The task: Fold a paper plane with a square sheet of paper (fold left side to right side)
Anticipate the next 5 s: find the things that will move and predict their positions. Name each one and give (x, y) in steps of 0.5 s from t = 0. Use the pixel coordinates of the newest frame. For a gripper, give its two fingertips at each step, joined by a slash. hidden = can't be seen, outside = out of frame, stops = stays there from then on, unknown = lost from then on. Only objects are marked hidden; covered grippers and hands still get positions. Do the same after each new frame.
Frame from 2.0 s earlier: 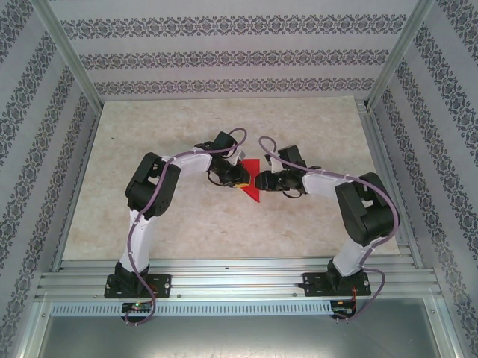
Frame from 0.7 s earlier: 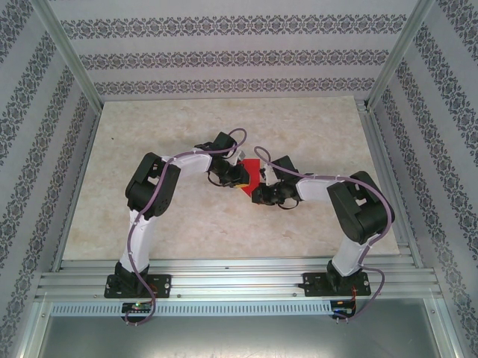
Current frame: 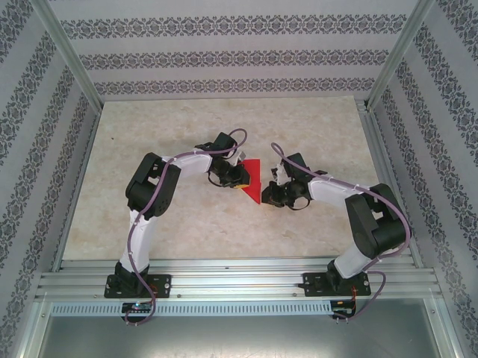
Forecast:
robot's left gripper: (245, 186)/(248, 185) (245, 186)/(248, 185) (246, 187)/(247, 186) (250, 190)/(252, 190) (249, 190)/(250, 190) (240, 183)/(242, 182) (227, 173)/(231, 172) (213, 172)/(220, 169) (225, 177)/(232, 172) (235, 176)/(243, 172) (242, 176)/(243, 175)
robot's right gripper: (261, 202)/(263, 203) (254, 198)/(255, 198) (255, 198)/(255, 198) (255, 198)/(255, 198) (255, 198)/(255, 198) (255, 198)/(255, 198) (255, 198)/(255, 198) (256, 177)/(259, 178) (256, 179)/(258, 179) (259, 180)/(262, 181) (262, 176)/(269, 177)

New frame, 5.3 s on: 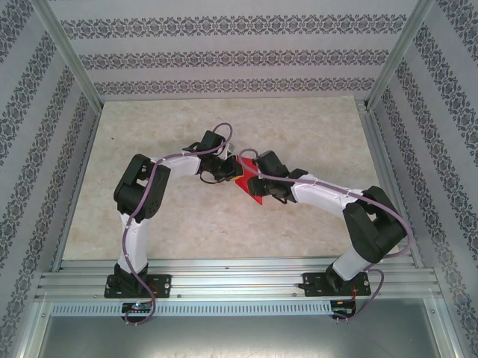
robot's left gripper: (242, 176)/(243, 175) (242, 176)/(243, 175) (242, 174)/(244, 173) (235, 166)/(244, 161) (234, 172)/(242, 168) (246, 176)/(252, 174) (247, 178)/(252, 176) (247, 178)/(252, 176) (247, 178)/(252, 176) (246, 178)/(252, 175) (247, 173)/(250, 172)
robot's right gripper: (252, 185)/(262, 183) (250, 195)/(259, 191) (252, 195)/(258, 192) (255, 192)/(257, 192) (256, 191)/(257, 191) (256, 191)/(258, 191) (258, 189)/(262, 190) (258, 186)/(264, 187) (255, 186)/(261, 187) (256, 189)/(256, 189) (257, 190)/(257, 190)

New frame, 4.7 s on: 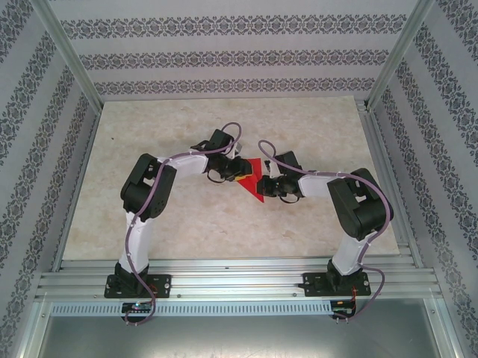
robot's left gripper: (245, 177)/(252, 174) (251, 179)/(253, 178) (251, 184)/(252, 183) (251, 185)/(252, 184) (251, 185)/(252, 184) (251, 185)/(253, 184) (251, 185)/(253, 184) (251, 185)/(253, 184) (251, 184)/(256, 182) stops
robot's right gripper: (257, 190)/(257, 190) (257, 190)/(257, 190) (257, 190)/(257, 190) (256, 189)/(258, 190) (260, 184)/(269, 186) (256, 186)/(267, 189) (253, 191)/(260, 192) (256, 192)/(257, 192) (257, 191)/(258, 191) (256, 190)/(258, 190) (260, 185)/(264, 187)

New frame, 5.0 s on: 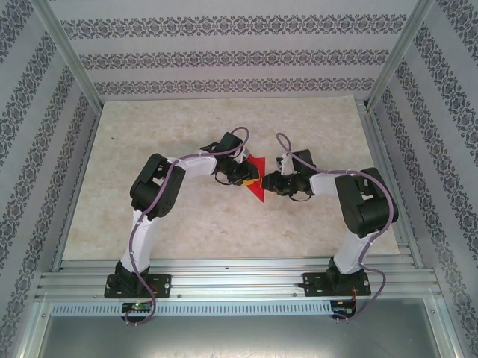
robot's right gripper: (260, 186)/(264, 188) (263, 167)/(267, 169) (262, 167)/(264, 169) (263, 168)/(263, 168) (264, 172)/(264, 172) stops

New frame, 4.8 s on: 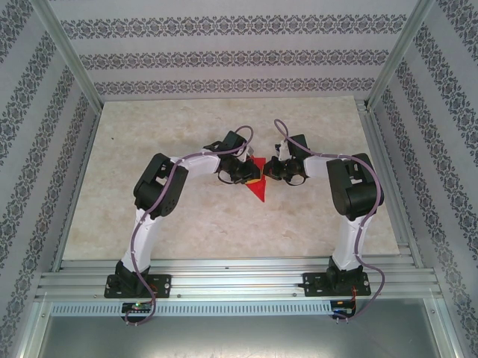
robot's left gripper: (257, 181)/(260, 179) (258, 181)/(261, 180) (258, 181)/(261, 180) (258, 181)/(261, 179) (259, 181)/(262, 179) (259, 181)/(262, 179) (259, 181)/(262, 179) (259, 181)/(262, 179) (259, 180)/(262, 179) (257, 175)/(261, 173) (248, 159)/(252, 157)
robot's right gripper: (263, 173)/(263, 173) (264, 172)/(266, 173) (263, 191)/(265, 192) (257, 194)/(259, 195) (261, 194)/(263, 195) (260, 192)/(262, 193) (260, 192)/(262, 193) (260, 193)/(262, 194) stops

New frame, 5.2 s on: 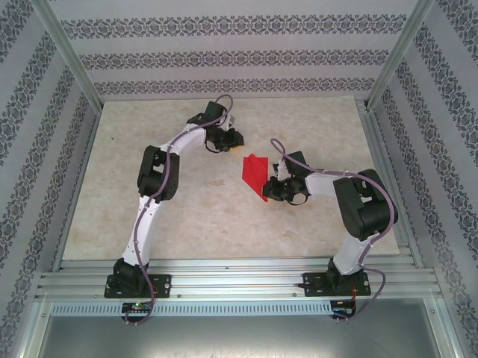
robot's left gripper: (239, 148)/(243, 146) (255, 156)/(259, 155) (259, 171)/(263, 170) stops
robot's right gripper: (262, 196)/(263, 196) (262, 196)/(263, 197) (263, 197)/(264, 197) (265, 201)/(266, 202) (268, 207)/(269, 207) (271, 208)/(273, 209) (256, 184)/(258, 185) (259, 190)/(261, 191) (265, 207)/(267, 207) (271, 200)/(274, 201) (256, 189)/(259, 190)

